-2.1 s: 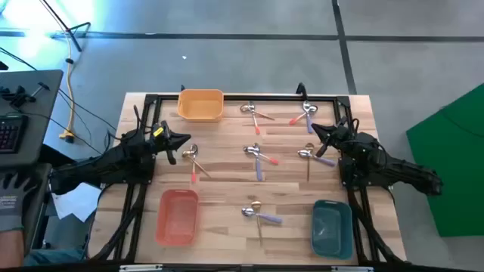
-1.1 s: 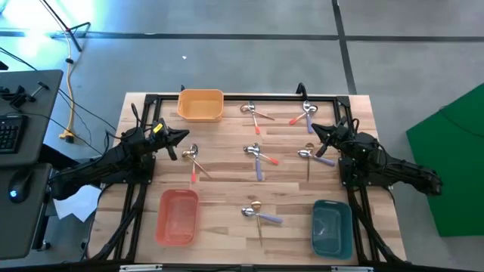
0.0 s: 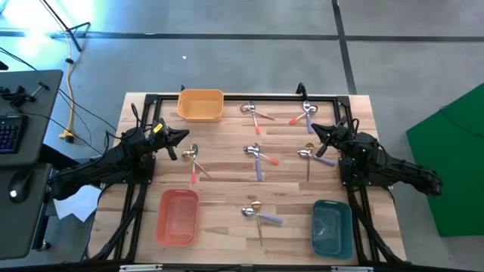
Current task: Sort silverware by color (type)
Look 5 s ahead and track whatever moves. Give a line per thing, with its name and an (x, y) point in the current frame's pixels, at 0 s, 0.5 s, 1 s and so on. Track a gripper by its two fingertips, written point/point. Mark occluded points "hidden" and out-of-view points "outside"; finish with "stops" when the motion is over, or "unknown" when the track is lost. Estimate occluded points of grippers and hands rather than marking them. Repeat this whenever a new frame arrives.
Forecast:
robot's right gripper: (312, 124)/(312, 124) (312, 124)/(312, 124) (312, 124)/(312, 124) (312, 124)/(312, 124) (320, 114)/(320, 114) (327, 108)/(327, 108) (313, 106)/(313, 106) (295, 109)/(295, 109) (290, 115)/(290, 115) (290, 120)/(290, 120) (297, 119)/(297, 113)

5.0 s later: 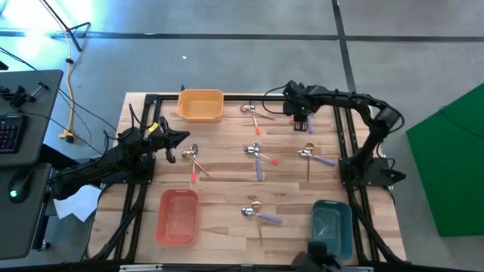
red-handled spoon: (304, 115) (304, 115) (304, 115) (304, 115) (304, 115) (304, 115) (304, 115) (304, 114) (300, 114) (290, 113) (278, 110)
robot's right gripper: (297, 119)/(297, 113) (297, 121)/(297, 114) (293, 112)/(294, 105) (292, 110)/(297, 108) (289, 119)/(295, 118) (289, 116)/(294, 118) (293, 119)/(298, 121) (292, 118)/(297, 120) (295, 123)/(295, 123) (296, 125)/(296, 125) (285, 124)/(285, 124)

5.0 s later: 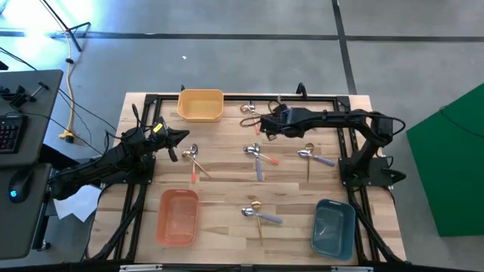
red-handled spoon: (278, 110) (275, 157) (260, 193) (228, 193) (204, 124) (203, 109) (202, 107) (202, 107) (202, 110) stops
robot's left gripper: (189, 132)/(189, 132) (189, 132)/(189, 132) (193, 141)/(193, 141) (195, 147)/(195, 148) (195, 148)/(195, 148) (195, 147)/(195, 147) stops
robot's right gripper: (285, 124)/(285, 124) (277, 172)/(277, 172) (272, 209)/(272, 209) (237, 207)/(237, 207) (220, 126)/(220, 126) (213, 105)/(213, 105) (216, 109)/(216, 109) (215, 109)/(215, 109) (215, 109)/(216, 107) (219, 106)/(219, 106) (238, 124)/(238, 124)

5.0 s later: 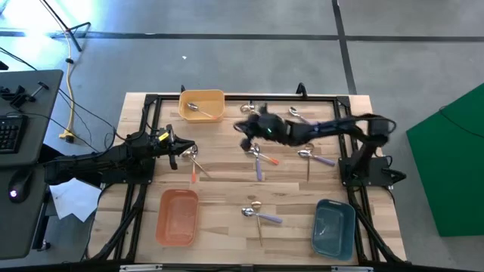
robot's left gripper: (195, 143)/(195, 143) (196, 143)/(196, 143) (208, 146)/(208, 147) (205, 160)/(205, 160) (200, 163)/(199, 169) (199, 166)/(198, 168) (198, 163)/(198, 163) (186, 202)/(186, 202) (179, 223)/(179, 223) stops
robot's right gripper: (238, 124)/(238, 124) (266, 137)/(266, 137) (268, 134)/(268, 134) (269, 129)/(269, 129) (269, 129)/(269, 129) (269, 127)/(269, 127) (269, 127)/(269, 127) (268, 133)/(268, 133) stops

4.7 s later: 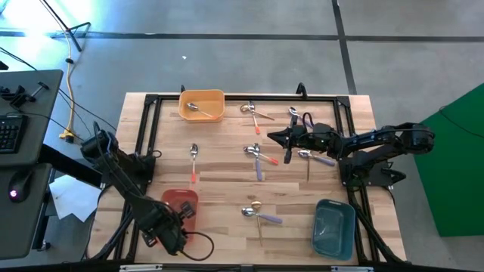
robot's left gripper: (176, 225)/(176, 225) (184, 221)/(184, 221) (180, 219)/(180, 219) (180, 221)/(180, 221) (182, 220)/(182, 220) (181, 218)/(181, 218) (181, 218)/(179, 220) (185, 213)/(182, 216) (217, 209)/(217, 209) (235, 176)/(235, 176) (234, 140)/(234, 140)
robot's right gripper: (267, 135)/(268, 135) (267, 136)/(267, 136) (267, 137)/(267, 137) (267, 137)/(267, 137) (267, 137)/(267, 137) (267, 137)/(267, 137) (267, 137)/(267, 137) (267, 137)/(267, 137) (269, 139)/(269, 139) (277, 133)/(277, 133) (283, 137)/(285, 133)

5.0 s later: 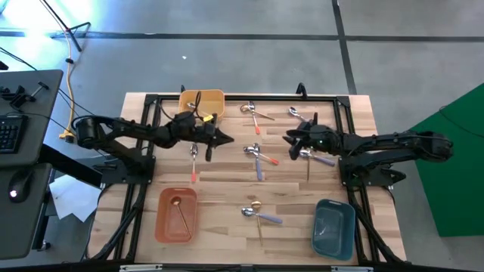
robot's right gripper: (283, 137)/(285, 133) (301, 149)/(305, 143) (308, 156)/(311, 151) (310, 159)/(314, 154) (313, 157)/(316, 153) (314, 156)/(315, 156) (316, 152)/(316, 152) (322, 161)/(322, 161) (319, 161)/(322, 158) (316, 161)/(320, 157) (316, 163)/(320, 159)

